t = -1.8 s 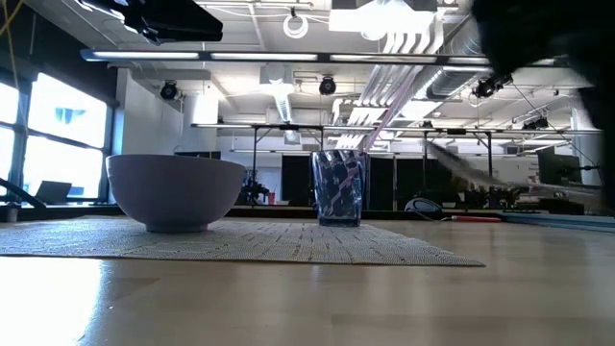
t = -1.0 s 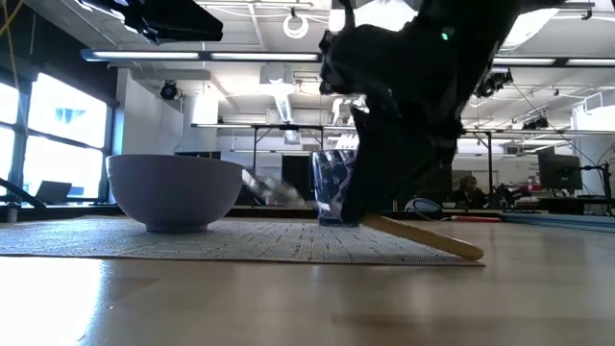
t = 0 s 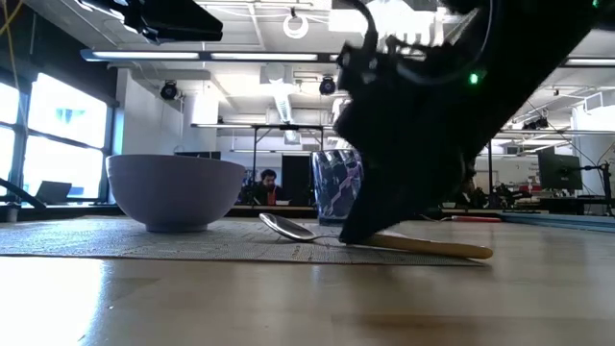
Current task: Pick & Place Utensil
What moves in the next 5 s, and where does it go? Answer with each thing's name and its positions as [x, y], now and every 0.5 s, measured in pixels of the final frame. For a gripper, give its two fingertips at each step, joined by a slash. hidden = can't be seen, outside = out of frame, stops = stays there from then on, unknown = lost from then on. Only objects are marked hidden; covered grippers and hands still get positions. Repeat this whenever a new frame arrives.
spoon with yellow handle: [374, 239] [349, 214] [325, 189] [280, 161] [221, 132] [212, 153] [212, 169] stops
robot's left gripper: [222, 35]/[222, 29] [222, 35]/[222, 29] [222, 35]/[222, 29] [222, 35]/[222, 29] [221, 36]/[222, 30] [219, 43]/[219, 39] [218, 45]/[218, 42] [217, 49]/[216, 46] stops
robot's right gripper: [347, 237]/[359, 230] [340, 248]/[349, 244] [331, 238]/[337, 235] [245, 110]/[252, 111] [214, 130]/[219, 131] [211, 150]/[217, 151] [210, 147]/[218, 149] [272, 74]/[279, 78] [407, 26]/[411, 29] [491, 72]/[494, 72] [491, 97]/[501, 100]

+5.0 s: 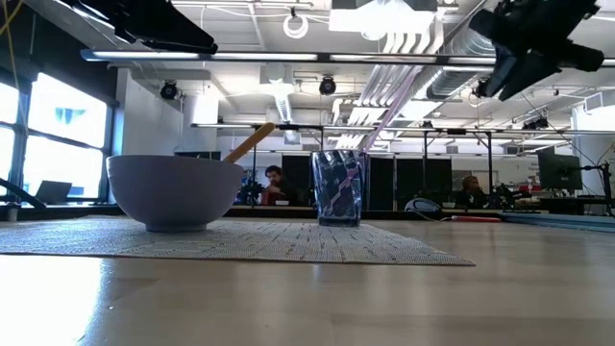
fork with red handle: [459, 218] [459, 218] [459, 218] [459, 218] [461, 218] [463, 219] [466, 219] [469, 219] [469, 219] [459, 219] [457, 203]
robot's right gripper: [491, 97]/[501, 100] [421, 100]/[429, 105] [439, 174]/[449, 176] [448, 211]/[457, 211] [451, 218]/[459, 218] [458, 222]/[464, 221] [458, 218]/[469, 216] [458, 225]/[466, 225] [454, 224]/[457, 224] [445, 224]/[447, 224] [444, 211]/[446, 210]

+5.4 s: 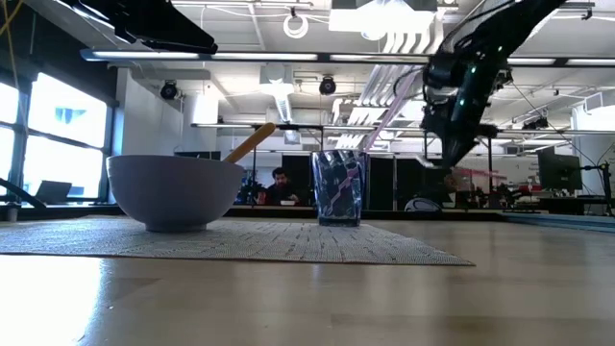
fork with red handle: [460, 170] [494, 106] [490, 79] [427, 68] [336, 86] [274, 111] [240, 135] [220, 148] [207, 147] [203, 149] [212, 167]
robot's right gripper: [445, 173]/[447, 173] [473, 107]/[475, 108] [485, 80]/[486, 83] [402, 63]/[403, 67] [298, 65]/[300, 68] [270, 121]/[271, 122] [219, 125]/[221, 127] [198, 128]/[201, 130] [185, 138]/[188, 140] stops

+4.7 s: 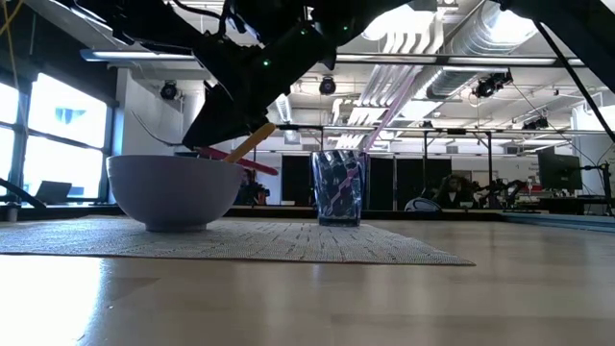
fork with red handle: [204, 150] [217, 176] stops
robot's right gripper: [186, 143]/[189, 145] [185, 129]/[192, 134] [249, 84]/[252, 88] [283, 97]/[283, 98] [316, 81]/[316, 81] [452, 29]/[452, 30] [486, 64]/[486, 64] [532, 11]/[530, 12] [554, 1]/[552, 3] [527, 25]/[526, 26] [492, 67]/[491, 67]

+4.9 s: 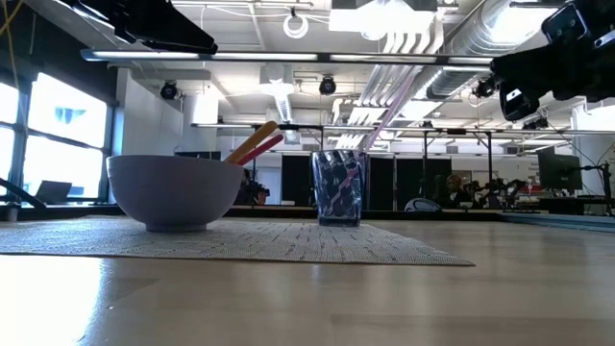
robot's left gripper: [216, 48]/[213, 43] [219, 41]/[216, 34] [209, 63]/[198, 52] [168, 67]/[153, 57] [153, 69]/[138, 60] [144, 76]/[125, 66] [141, 87]/[122, 77] stops

